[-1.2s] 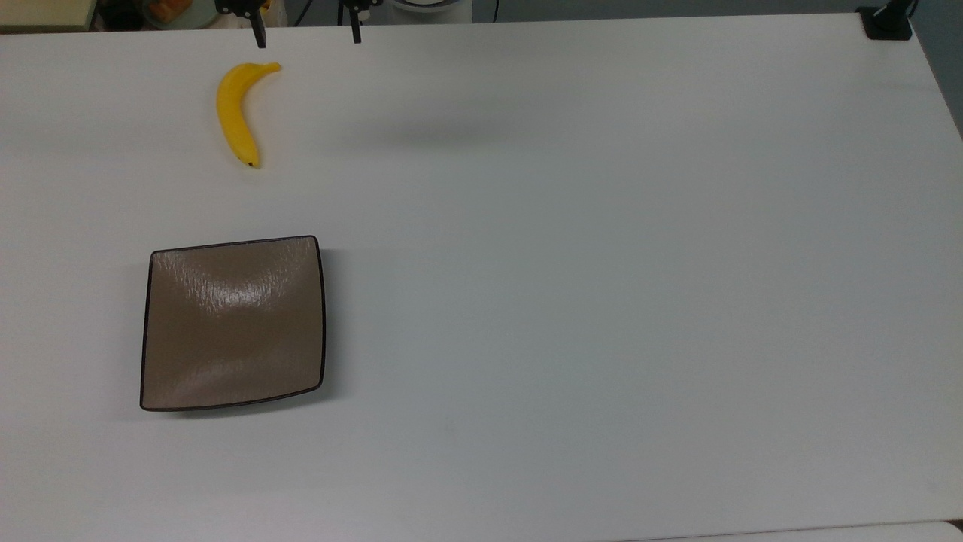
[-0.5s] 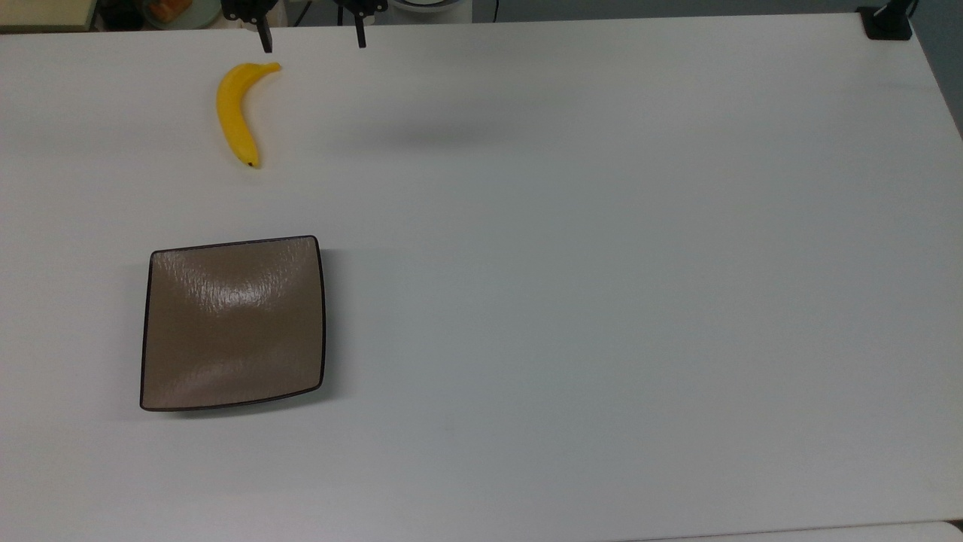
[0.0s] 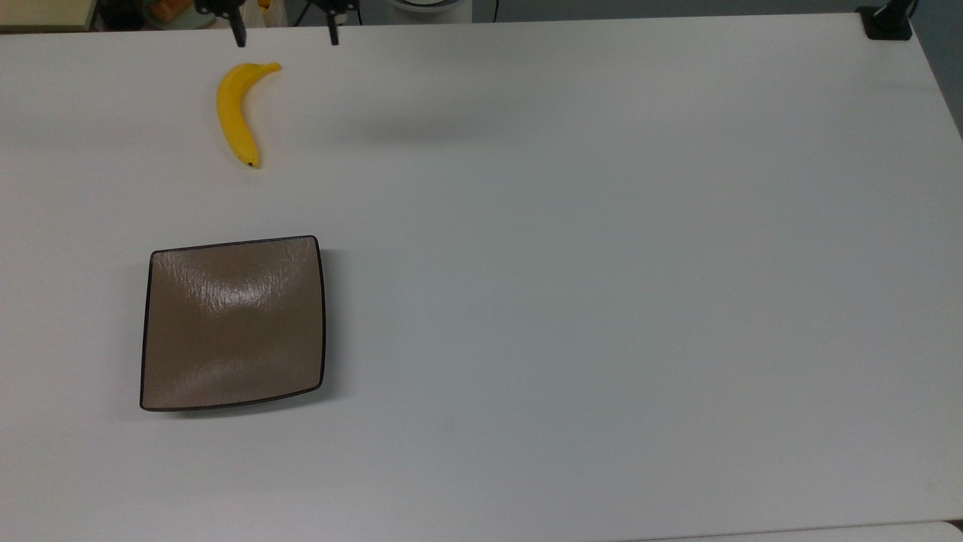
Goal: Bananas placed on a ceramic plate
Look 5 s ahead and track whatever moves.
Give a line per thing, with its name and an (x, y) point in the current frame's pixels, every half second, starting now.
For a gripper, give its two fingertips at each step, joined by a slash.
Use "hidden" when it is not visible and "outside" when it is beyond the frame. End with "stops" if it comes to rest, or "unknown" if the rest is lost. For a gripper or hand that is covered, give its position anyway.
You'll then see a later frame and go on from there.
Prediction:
yellow banana: (238, 108) (238, 108) (238, 108) (238, 108) (238, 108) (238, 108) (238, 108) (238, 108) (238, 109) (236, 109) (220, 96)
gripper: (247, 42)/(330, 42) (202, 37)/(281, 42) (168, 34)/(242, 32) (162, 51)/(230, 46) (177, 92)/(240, 87) (190, 114)/(250, 109) (201, 122)/(258, 117) (204, 122)/(261, 117) (214, 124)/(256, 120) (225, 125)/(245, 123) (207, 110)/(229, 108)

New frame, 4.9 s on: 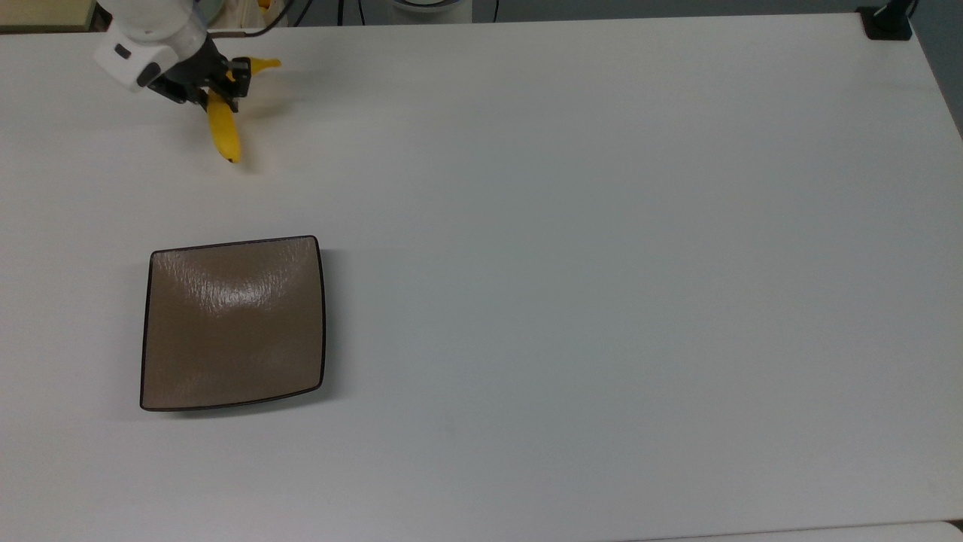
yellow banana: (227, 102) (184, 62) (155, 55) (152, 135) (158, 238) (193, 286) (209, 296) (216, 312) (219, 325) stops
gripper: (214, 116)/(235, 114) (168, 65)/(193, 63) (145, 56)/(173, 54) (118, 146)/(145, 145) (135, 250)/(159, 252) (171, 295)/(193, 298) (190, 307)/(212, 309) (185, 305)/(216, 308) (154, 292)/(217, 298) (115, 211)/(184, 214) (140, 15)/(218, 9)

